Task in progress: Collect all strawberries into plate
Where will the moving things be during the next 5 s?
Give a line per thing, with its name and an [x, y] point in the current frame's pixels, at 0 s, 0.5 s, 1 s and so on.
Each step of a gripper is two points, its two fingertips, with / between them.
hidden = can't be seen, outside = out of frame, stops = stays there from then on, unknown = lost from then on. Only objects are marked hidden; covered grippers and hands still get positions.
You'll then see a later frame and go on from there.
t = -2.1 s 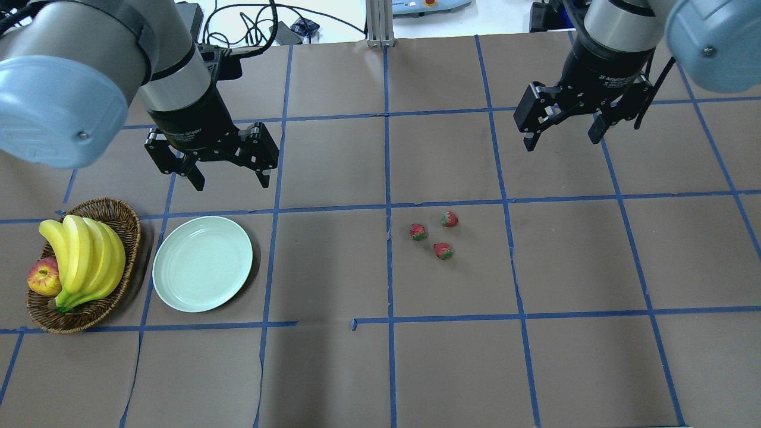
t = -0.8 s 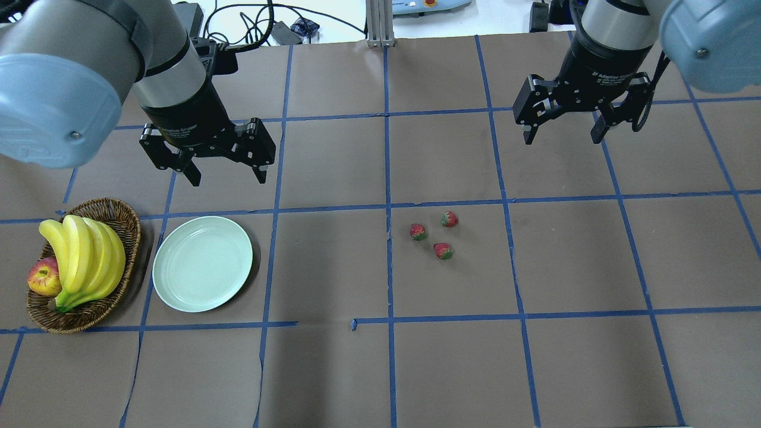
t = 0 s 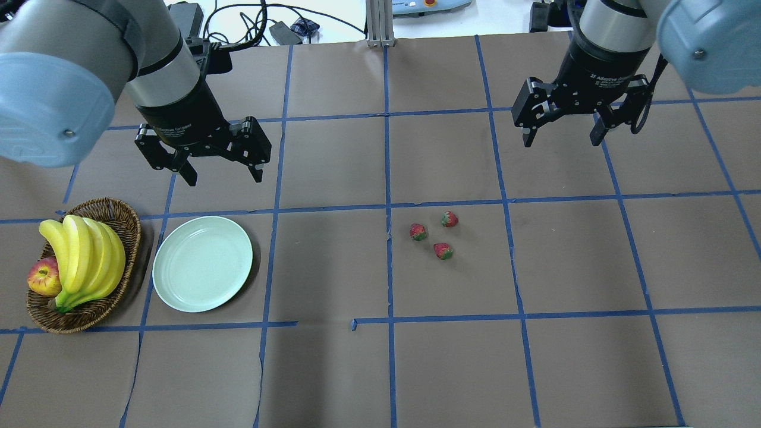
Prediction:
robot's left gripper: [198, 182]/[257, 177] [199, 183]/[258, 178] [199, 184]/[259, 180] [202, 191]/[262, 184] [204, 193]/[263, 186] [206, 195]/[265, 188] [207, 199]/[266, 192] [209, 200]/[267, 194] [209, 203]/[268, 196] stops
robot's right gripper: [528, 142]/[590, 141] [526, 144]/[586, 144] [521, 153]/[580, 152] [508, 171]/[563, 170] [483, 183]/[534, 188] [462, 193]/[507, 205] [446, 184]/[485, 203] [435, 187]/[471, 208] [433, 196]/[469, 216] [433, 203]/[468, 222] [437, 212]/[460, 224]

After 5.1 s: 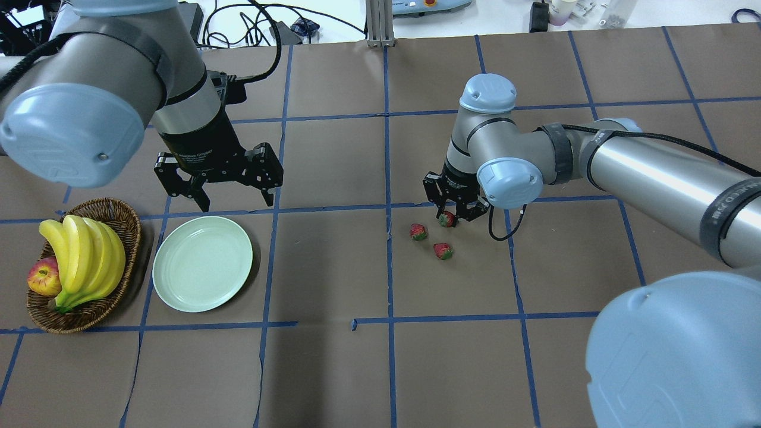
red strawberry: [447, 219] [452, 202] [427, 212] [398, 225] [369, 238] [364, 243] stops
robot's left gripper: [210, 207]/[268, 201] [205, 202]/[264, 197] [185, 187]/[245, 183] [161, 181]/[222, 176] [160, 183]/[221, 178] [161, 185]/[221, 180] [162, 185]/[222, 180] [163, 186]/[224, 181] stops
robot's right gripper: [440, 215]/[456, 223] [447, 203]/[460, 209] [411, 189]/[426, 195] [367, 220]/[382, 224] [358, 237]/[373, 241] [355, 239]/[377, 244] [354, 220]/[398, 228] [410, 223]/[456, 215] [433, 252]/[473, 235] [430, 256]/[467, 239] [428, 261]/[461, 246]

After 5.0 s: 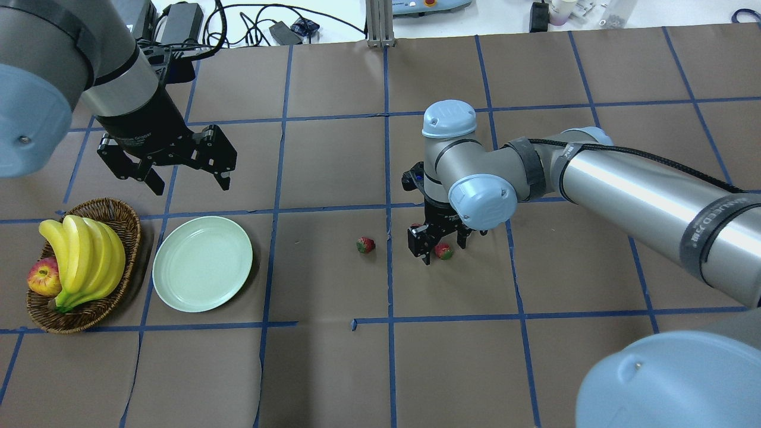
red strawberry: [442, 251] [442, 243] [441, 235] [440, 227] [403, 231] [364, 235] [336, 240] [323, 246] [314, 248] stops
robot's left gripper: [165, 190]/[225, 185] [166, 191]/[226, 185] [166, 191]/[226, 186] [167, 191]/[227, 186] [156, 187]/[217, 182] [137, 184]/[200, 181] [138, 186]/[201, 183] [138, 187]/[201, 185] stops
robot's right gripper: [428, 260]/[461, 246] [433, 261]/[455, 251] [440, 254]/[453, 248] [436, 237]/[450, 232] [387, 227]/[402, 223] [348, 241]/[363, 237] [334, 246]/[350, 243] [327, 251]/[346, 247] [318, 243]/[357, 236] [370, 214]/[415, 205] [419, 214]/[465, 210]

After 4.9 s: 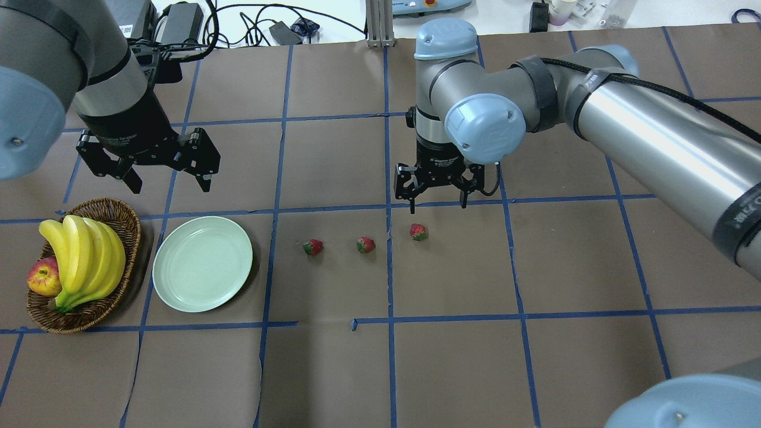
red strawberry: [417, 232] [417, 232] [417, 232] [417, 232] [417, 232] [417, 232] [417, 232] [417, 232] [421, 231] [423, 215] [398, 199]
robot's right gripper: [413, 210]/[460, 205] [414, 226]/[458, 221] [409, 236]/[449, 230] [409, 235]/[446, 229] [409, 236]/[446, 230] [407, 237]/[444, 230] [408, 236]/[442, 229] [409, 239]/[437, 233] [413, 236]/[430, 232] [419, 220]/[433, 216] [392, 206]/[407, 203]

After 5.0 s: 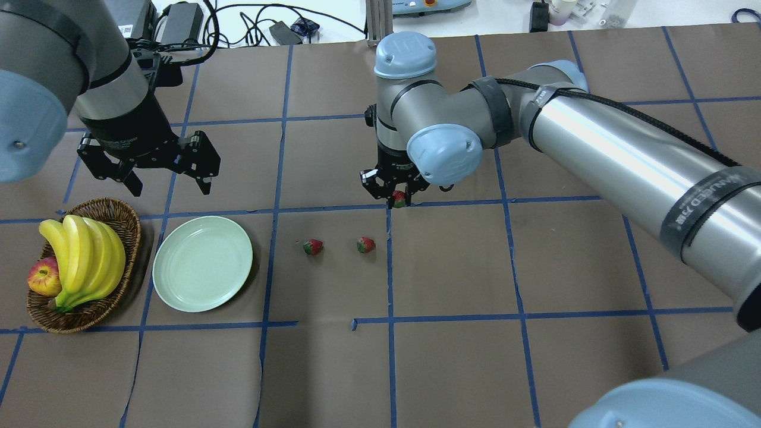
red strawberry: [398, 199] [363, 214] [346, 223] [336, 228] [336, 234] stops
robot's left gripper: [143, 192]/[206, 190] [137, 189]/[200, 187] [135, 188]/[199, 186] [134, 188]/[198, 186] [135, 190]/[199, 188] [135, 190]/[199, 188] [137, 191]/[201, 188] [142, 192]/[205, 189] [162, 196]/[224, 191] [211, 186]/[269, 182] [250, 198]/[300, 196]
robot's right gripper: [392, 206]/[408, 203] [356, 221]/[372, 219] [336, 228]/[352, 226] [330, 235]/[345, 233] [328, 243]/[347, 240] [318, 236]/[361, 231] [365, 200]/[413, 193] [454, 154]/[511, 149] [522, 138]/[585, 130] [521, 142]/[586, 137] [508, 158]/[572, 157]

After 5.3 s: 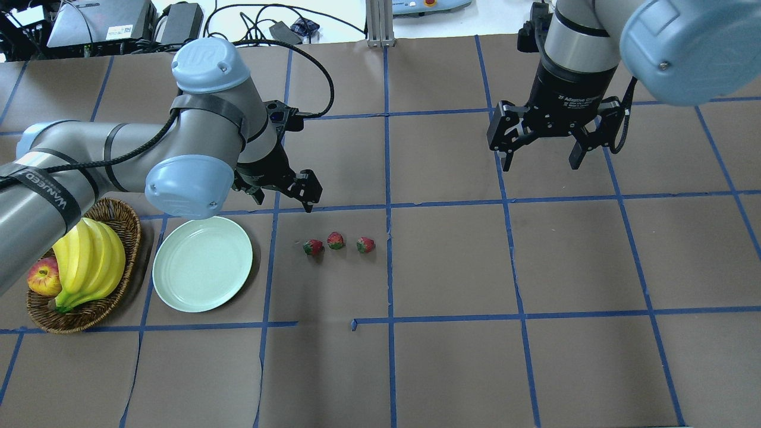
red strawberry: [313, 247] [313, 247] [313, 247] [313, 247] [313, 247] [313, 247] [300, 236] [251, 217] [179, 218] [166, 238] [170, 247]
robot's left gripper: [263, 201]/[308, 207] [277, 212]/[314, 228] [294, 223]/[325, 241] [296, 231]/[326, 249] [300, 237]/[326, 254] [305, 242]/[322, 254] [301, 238]/[310, 245] [248, 210]/[259, 217] [169, 212]/[180, 219] [163, 240]/[173, 246] [164, 244]/[178, 253]
robot's right gripper: [507, 167]/[569, 165] [505, 175]/[566, 173] [502, 184]/[561, 182] [498, 193]/[555, 192] stops

